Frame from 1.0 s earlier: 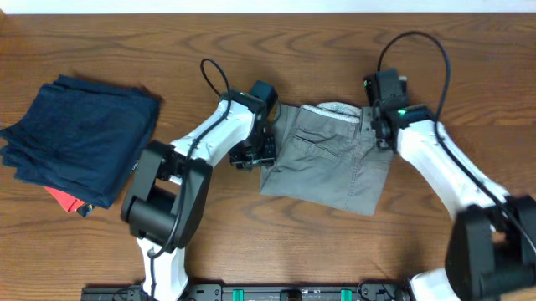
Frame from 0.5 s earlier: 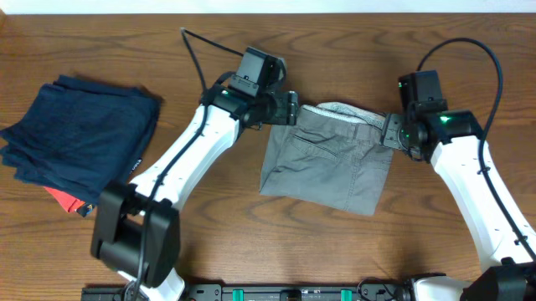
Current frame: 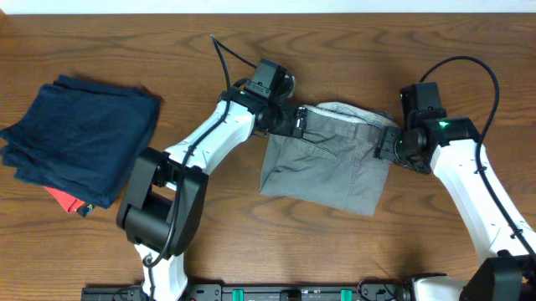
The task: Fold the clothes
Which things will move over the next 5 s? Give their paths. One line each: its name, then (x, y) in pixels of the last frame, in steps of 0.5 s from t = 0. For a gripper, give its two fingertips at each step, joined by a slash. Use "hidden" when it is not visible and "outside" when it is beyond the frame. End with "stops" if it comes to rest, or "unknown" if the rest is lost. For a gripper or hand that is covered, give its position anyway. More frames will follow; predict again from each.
folded gray shorts: (327, 157) (328, 158) (343, 164) (223, 97) (132, 108) (89, 124) stops
robot's left gripper: (272, 120)/(306, 127) (297, 126)/(319, 130) (329, 130)/(330, 130) (216, 70)/(217, 70) (54, 101)/(55, 100) (9, 158)/(29, 119) (54, 87)/(85, 59) (192, 151)/(230, 141) (165, 173)/(209, 167) (92, 228)/(145, 226) (98, 249)/(150, 244)
robot's right gripper: (381, 149)/(409, 160) (380, 150)/(408, 160) (380, 150)/(408, 160) (380, 150)/(408, 161) (381, 150)/(409, 161) (381, 150)/(409, 161) (375, 143)/(408, 154) (380, 146)/(417, 160) (390, 172)/(428, 189) (406, 191)/(446, 205) (401, 211)/(440, 227)

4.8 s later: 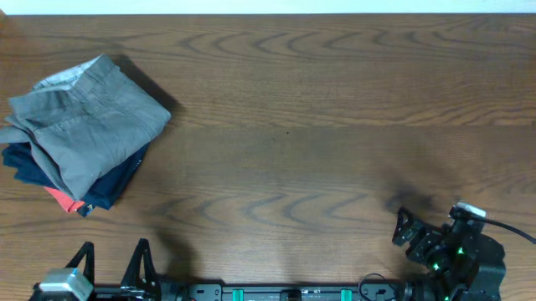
robot's left gripper: (92, 241)/(145, 238) (102, 257)/(154, 252) (102, 257)/(154, 252) (102, 258)/(154, 252) (102, 258)/(154, 252) (102, 258)/(154, 252) (97, 262)/(148, 251) (85, 258)/(139, 245) (94, 222)/(149, 212) (130, 171)/(176, 166) (138, 172)/(182, 168)
robot's right gripper: (401, 210)/(441, 226) (401, 211)/(440, 227) (404, 168)/(451, 170) (387, 170)/(432, 164) stops

